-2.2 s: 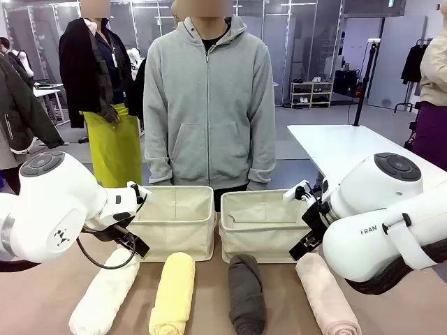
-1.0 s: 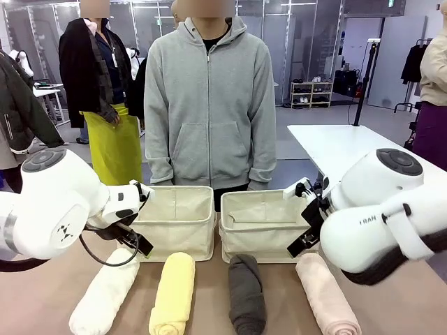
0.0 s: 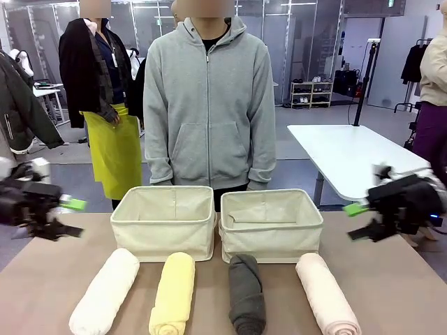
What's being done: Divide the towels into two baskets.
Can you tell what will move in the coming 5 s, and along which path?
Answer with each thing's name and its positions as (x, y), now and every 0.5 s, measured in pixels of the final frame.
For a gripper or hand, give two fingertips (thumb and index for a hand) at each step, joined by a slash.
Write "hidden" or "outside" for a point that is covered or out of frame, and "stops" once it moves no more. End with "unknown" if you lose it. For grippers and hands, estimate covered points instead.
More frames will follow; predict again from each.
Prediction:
hand on the right: outside outside outside (260, 176)/(265, 185) (263, 179)/(273, 195) (262, 176)/(271, 194) (257, 176)/(267, 193) (254, 177)/(265, 194) (252, 177)/(263, 193) stops
robot's left gripper: (81, 209)/(80, 233) outside outside outside stops
robot's right gripper: (351, 239)/(349, 214) outside outside outside outside outside (386, 220)/(369, 196) (359, 241)/(332, 231) (348, 265)/(317, 260) (337, 278)/(306, 275) (336, 290)/(307, 289)

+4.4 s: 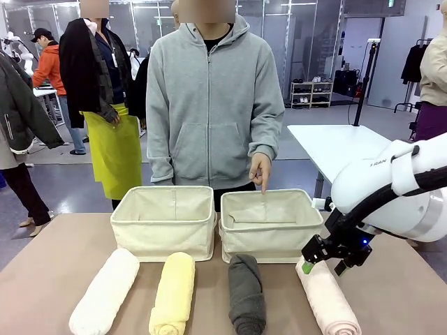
rolled pale pink towel: (327, 296) (326, 296) (326, 295) (327, 291) (346, 266) (360, 259) (355, 253) (317, 218) (284, 186) (269, 192) (266, 193)
robot's right gripper: (337, 278)/(306, 274) (338, 285)/(307, 284) (326, 296)/(308, 296) (321, 288)/(313, 288) (333, 261)/(324, 269) (343, 260)/(347, 274) (343, 258)/(346, 271) (297, 213)/(300, 224) (274, 184)/(278, 192) (257, 192)/(261, 199) (257, 193)/(261, 200)

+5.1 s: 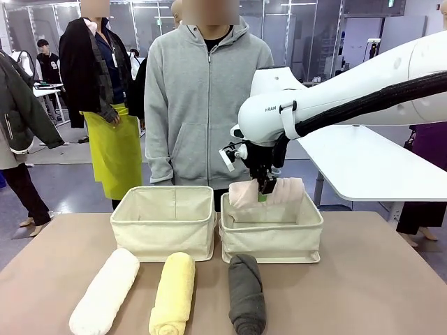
rolled pale pink towel: (266, 193) (264, 203) (262, 212) (261, 222) stops
robot's right gripper: (257, 193)/(261, 200) (259, 198)/(262, 204) (257, 194)/(263, 207) (258, 194)/(265, 208) (257, 194)/(265, 208) (257, 194)/(265, 208) (268, 180)/(273, 193) (326, 200)/(324, 207) (403, 229)/(409, 219) outside outside

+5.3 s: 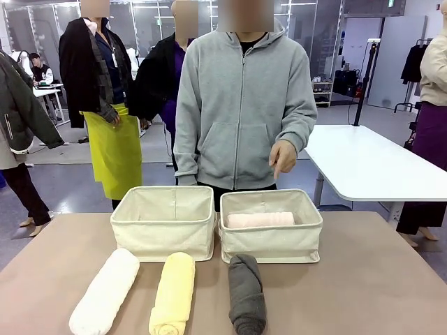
rolled dark gray towel: (247, 296) (247, 296) (247, 296) (247, 296) (247, 296) (246, 296) (242, 297) (242, 297) (244, 295) (291, 269) (324, 252)
hand on the right: (270, 165)/(275, 178) (268, 178)/(275, 195) (266, 177)/(274, 195) (263, 178)/(272, 197) (261, 179)/(271, 198) stops
robot's right gripper: outside outside (435, 261)/(434, 229) (346, 253)/(326, 225) (288, 271)/(264, 248) (258, 285)/(234, 264) (251, 297)/(225, 279) (244, 299)/(230, 291) (243, 294)/(236, 290) (281, 266)/(269, 267) (319, 245)/(317, 255)

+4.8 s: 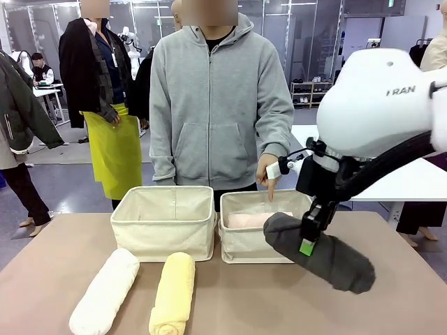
rolled dark gray towel: (318, 253) (332, 252) (315, 229) (294, 204) (276, 196) (270, 213) (265, 223) (266, 234) stops
hand on the right: (258, 181)/(270, 201) (259, 180)/(271, 200) (258, 179)/(270, 198) (257, 177)/(268, 195) (255, 177)/(265, 195) (244, 185)/(253, 198) outside outside outside outside (247, 192)/(251, 200)
robot's right gripper: (310, 248)/(303, 255) (323, 246)/(321, 257) (318, 241)/(316, 251) (287, 200)/(288, 208) (269, 190)/(270, 197) (264, 210)/(266, 222) (264, 204)/(267, 219) (263, 191)/(267, 209) (263, 191)/(267, 209) (263, 191)/(267, 209) (269, 189)/(272, 206)

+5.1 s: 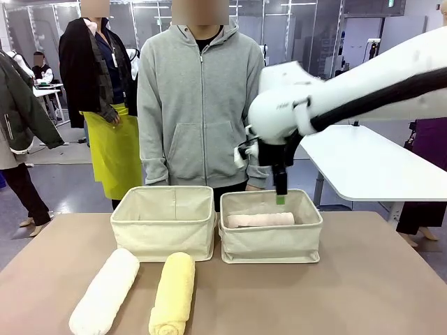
hand on the left: outside outside outside outside outside (187, 180)/(183, 185) (177, 179)/(168, 198) (172, 177)/(162, 198) (162, 177)/(155, 199) (156, 177)/(151, 199) (154, 178)/(149, 201)
robot's left gripper: outside outside outside outside outside outside outside outside outside (55, 244)/(33, 250) (87, 260)/(61, 263)
robot's right gripper: (277, 186)/(280, 203) (340, 201)/(337, 214) (398, 225)/(396, 219) outside outside outside stops

